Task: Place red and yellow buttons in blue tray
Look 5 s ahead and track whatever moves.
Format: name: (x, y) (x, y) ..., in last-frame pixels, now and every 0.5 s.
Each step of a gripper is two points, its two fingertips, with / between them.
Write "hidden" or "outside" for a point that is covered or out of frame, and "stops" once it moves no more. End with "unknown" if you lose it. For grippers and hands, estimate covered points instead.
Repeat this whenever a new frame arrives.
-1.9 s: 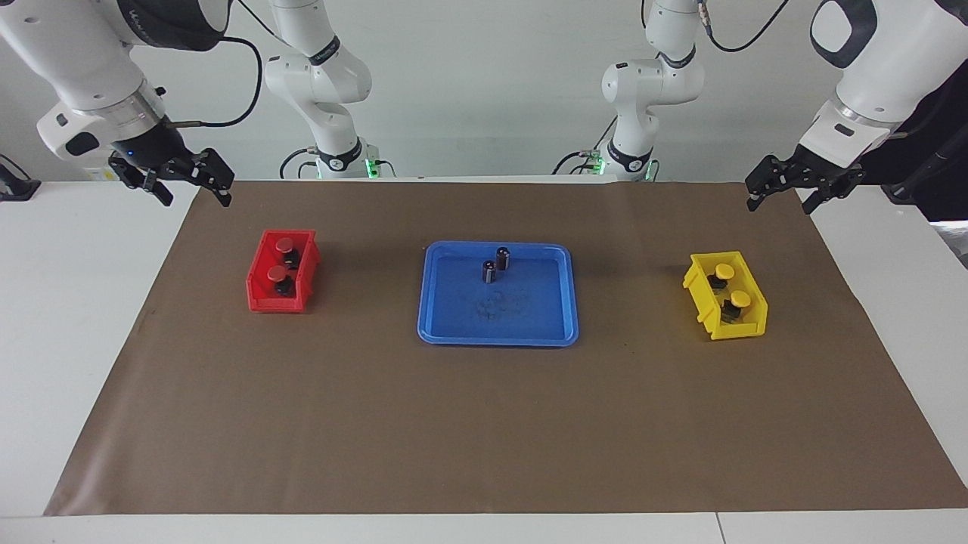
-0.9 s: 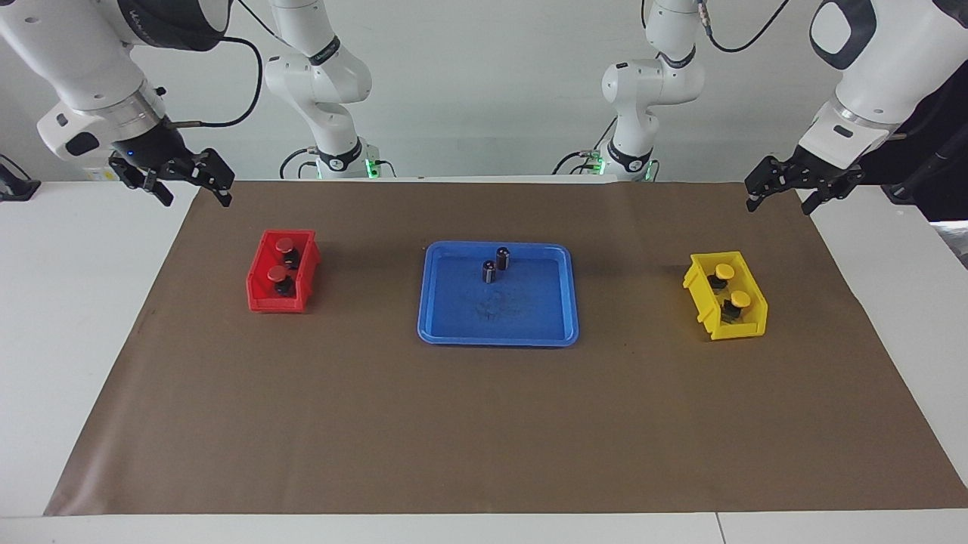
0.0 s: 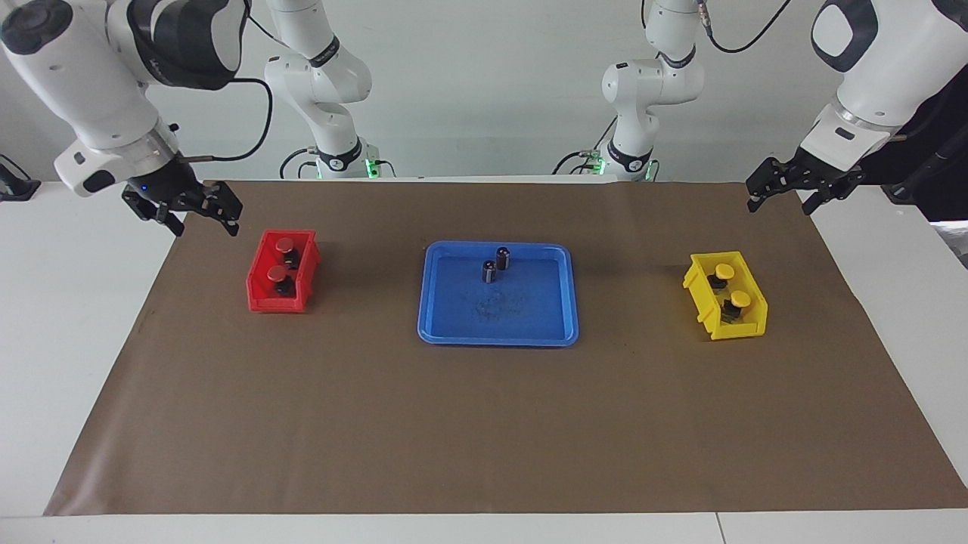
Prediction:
red push button: (281, 281) (281, 281) (281, 281) (281, 281) (281, 281) (281, 281) (278, 277) (263, 264) (336, 267) (440, 291) (482, 302)
robot's left gripper: (756, 208)/(807, 210) (756, 208)/(806, 209) (754, 211)/(804, 213) (751, 218)/(799, 219) (755, 217)/(804, 217) (757, 218)/(805, 218) (756, 218)/(805, 218) (755, 218)/(804, 219) (753, 218)/(801, 219) (743, 233)/(790, 234) (730, 265)/(770, 265)
robot's right gripper: (181, 232)/(233, 232) (239, 275)/(274, 274) (257, 274)/(288, 272) (261, 275)/(289, 273) (262, 278)/(290, 276) (265, 280)/(291, 278) (269, 280)/(287, 278) (246, 266)/(266, 263) (305, 261)/(328, 259) (446, 297)/(466, 296) (477, 302)/(496, 301)

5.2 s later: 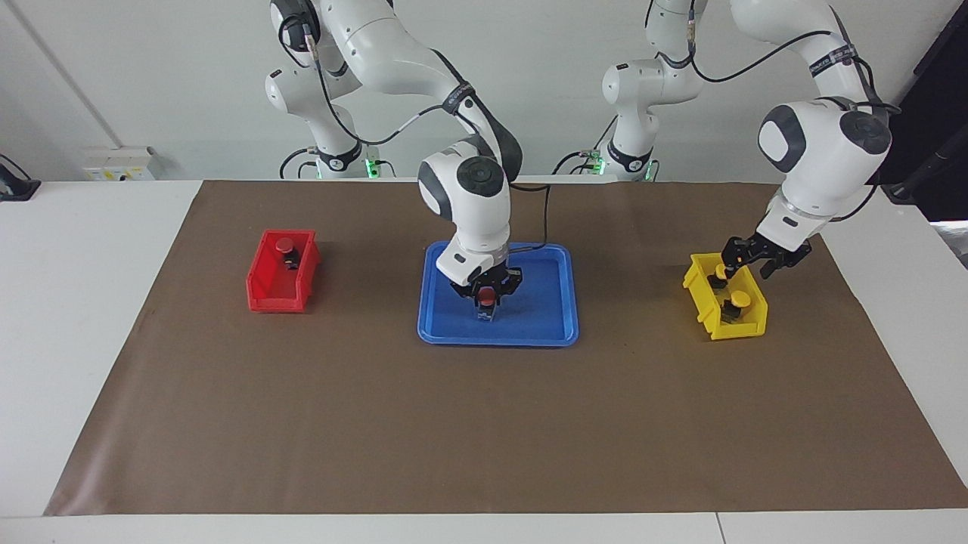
yellow push button: (735, 307) (735, 307) (735, 307) (735, 307) (735, 307) (689, 300) (598, 286) (550, 289) (528, 303) (521, 306) (519, 305)
robot's left gripper: (730, 275)/(765, 275) (729, 301)/(757, 300) (734, 306)/(761, 304) (733, 304)/(760, 302) (731, 303)/(753, 302) (753, 283)/(773, 282) (600, 266)/(620, 264) (528, 295)/(546, 292) (519, 305)/(537, 302) (513, 303)/(534, 300) (524, 303)/(555, 297)
robot's right gripper: (477, 304)/(496, 303) (470, 298)/(505, 296) (356, 278)/(397, 279) (268, 233)/(307, 232) (268, 241)/(302, 239) (265, 252)/(298, 248) (271, 254)/(299, 250) stops

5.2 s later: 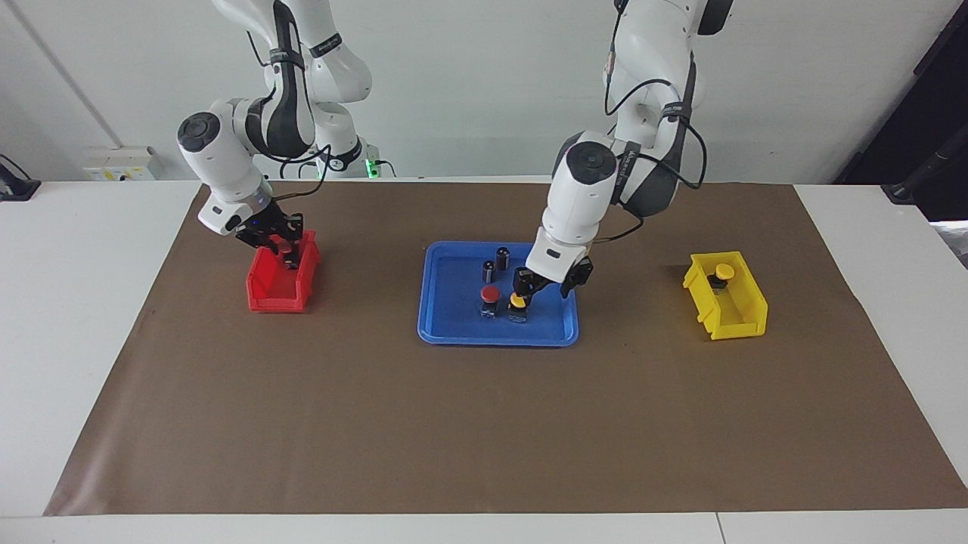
red push button: (287, 252) (282, 249) (281, 247) (400, 275) (443, 296) stops
robot's left gripper: (548, 302)/(584, 295) (670, 284)/(716, 280) (725, 215)/(775, 215) (726, 207)/(776, 209) (736, 207)/(786, 208) (741, 207)/(791, 209) (741, 207)/(791, 209) (740, 232)/(787, 233) (722, 265)/(754, 265) (718, 277)/(745, 276) (710, 281)/(737, 281)
robot's right gripper: (279, 252)/(296, 249) (273, 247)/(291, 244) (259, 243)/(279, 239) (395, 272)/(417, 270) (437, 299)/(456, 298) (439, 300)/(458, 299) (428, 298)/(467, 296) (323, 261)/(372, 267) (190, 210)/(246, 216) (157, 198)/(213, 202) (162, 196)/(217, 200)

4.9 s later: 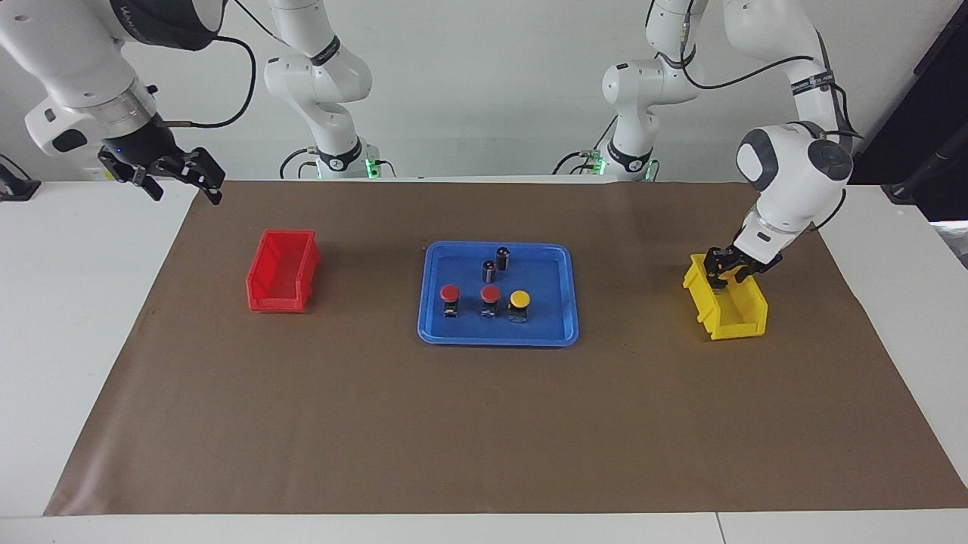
yellow push button: (721, 277) (721, 277) (721, 277) (728, 280) (702, 274) (630, 278) (560, 296) (548, 304) stops
robot's left gripper: (712, 281)/(738, 280) (713, 281)/(739, 280) (712, 280)/(737, 278) (718, 281)/(735, 280) (731, 264)/(750, 263) (580, 276)/(600, 275) (551, 296)/(569, 295) (538, 306)/(556, 305) (538, 301)/(568, 300) (574, 266)/(618, 264) (675, 243)/(723, 244)

